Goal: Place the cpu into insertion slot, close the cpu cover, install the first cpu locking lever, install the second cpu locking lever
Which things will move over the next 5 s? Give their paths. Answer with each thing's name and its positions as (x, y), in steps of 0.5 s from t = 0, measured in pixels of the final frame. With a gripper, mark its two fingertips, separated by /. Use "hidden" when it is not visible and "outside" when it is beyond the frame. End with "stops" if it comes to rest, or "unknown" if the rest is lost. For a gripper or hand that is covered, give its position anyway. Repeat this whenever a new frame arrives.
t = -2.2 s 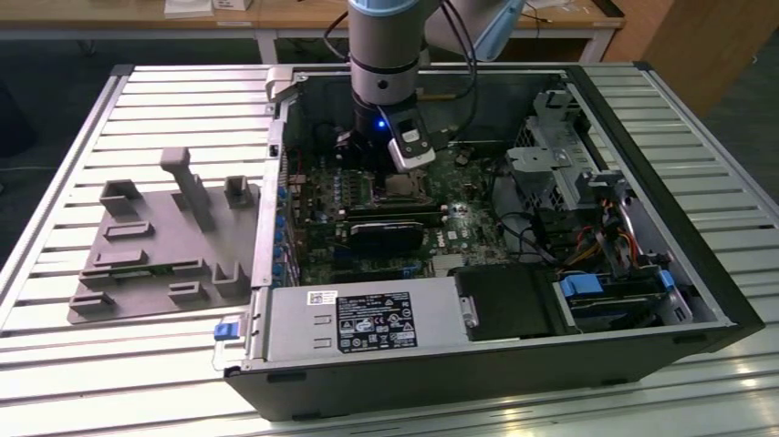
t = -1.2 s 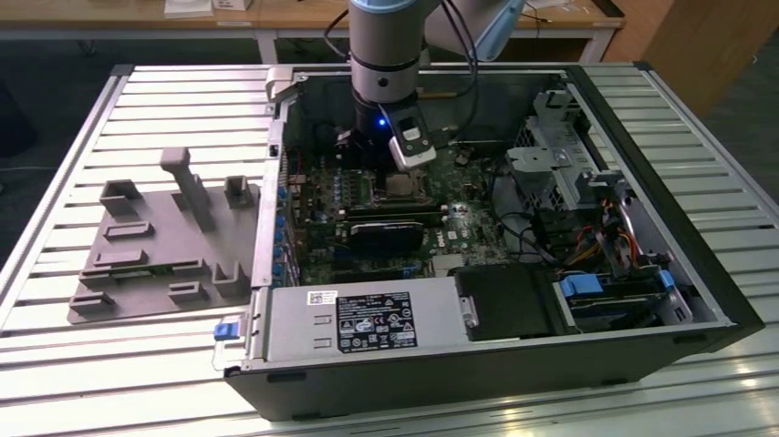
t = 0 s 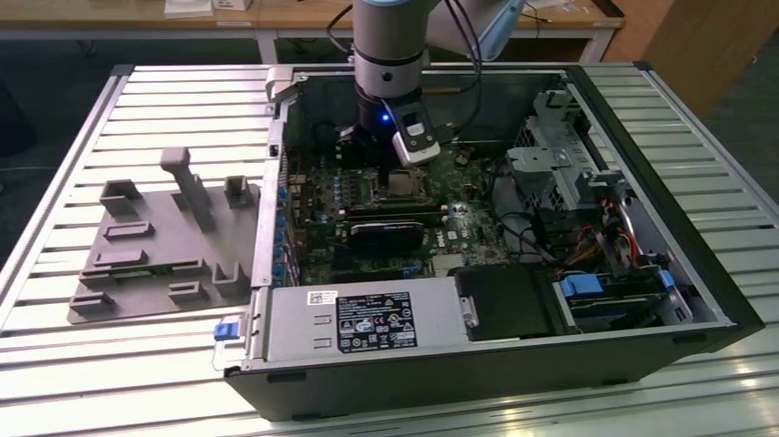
gripper: (384, 187)/(383, 187) (391, 187)/(391, 187) (397, 186)/(397, 186) (397, 186)/(397, 186) (398, 183)/(398, 183) (399, 178)/(398, 178) (399, 174)/(399, 174) stops

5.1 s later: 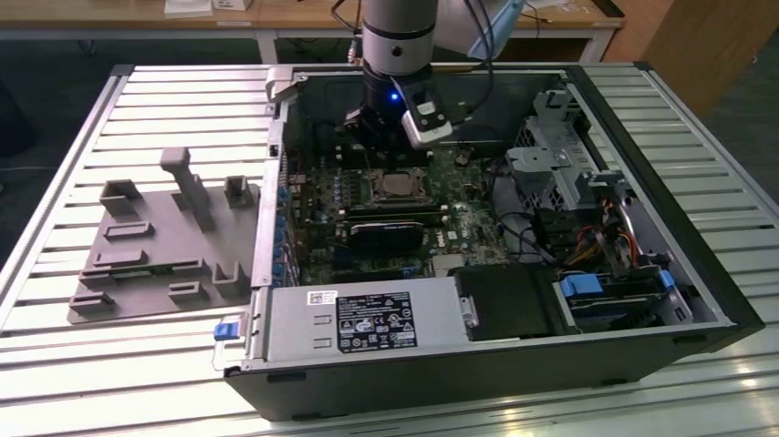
gripper: (392, 174)/(391, 174) (383, 175)/(383, 175) (374, 175)/(374, 175) (366, 176)/(366, 176) (364, 175)/(364, 175) (364, 171)/(364, 171) (364, 167)/(364, 167) (364, 164)/(364, 164) (361, 164)/(361, 164) (356, 161)/(356, 161) (353, 157)/(353, 157)

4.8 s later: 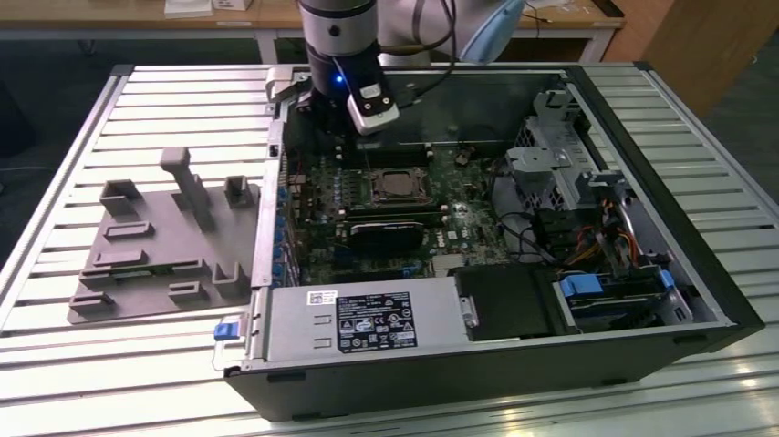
second metal cpu locking lever: (365, 155) (365, 155) (365, 155) (365, 155) (365, 155) (366, 155) (374, 157) (385, 158) (392, 160) stops
gripper: (354, 159)/(354, 159) (352, 154)/(352, 154) (352, 152)/(352, 152) (352, 151)/(352, 151) (352, 150)/(352, 150) (354, 151)/(354, 151) (358, 151)/(358, 151) (370, 151)/(370, 151) (378, 150)/(378, 150) stops

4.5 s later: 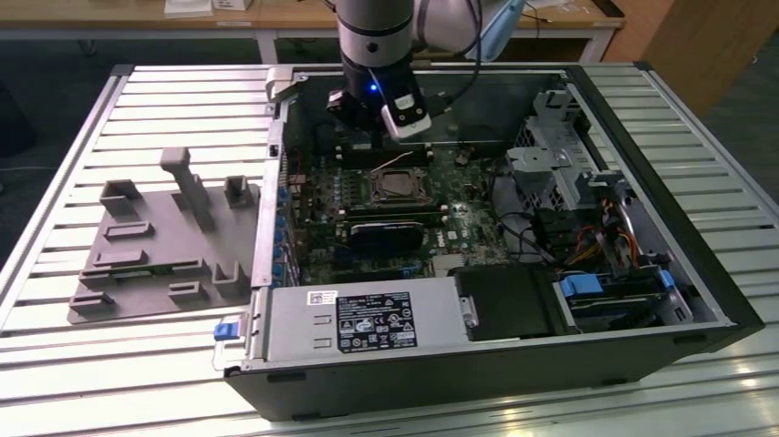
gripper: (378, 150)/(378, 150) (380, 152)/(380, 152) (383, 153)/(383, 153) (383, 155)/(383, 155) (386, 157)/(386, 157) (391, 158)/(391, 158) (397, 159)/(397, 159) (399, 161)/(399, 161) stops

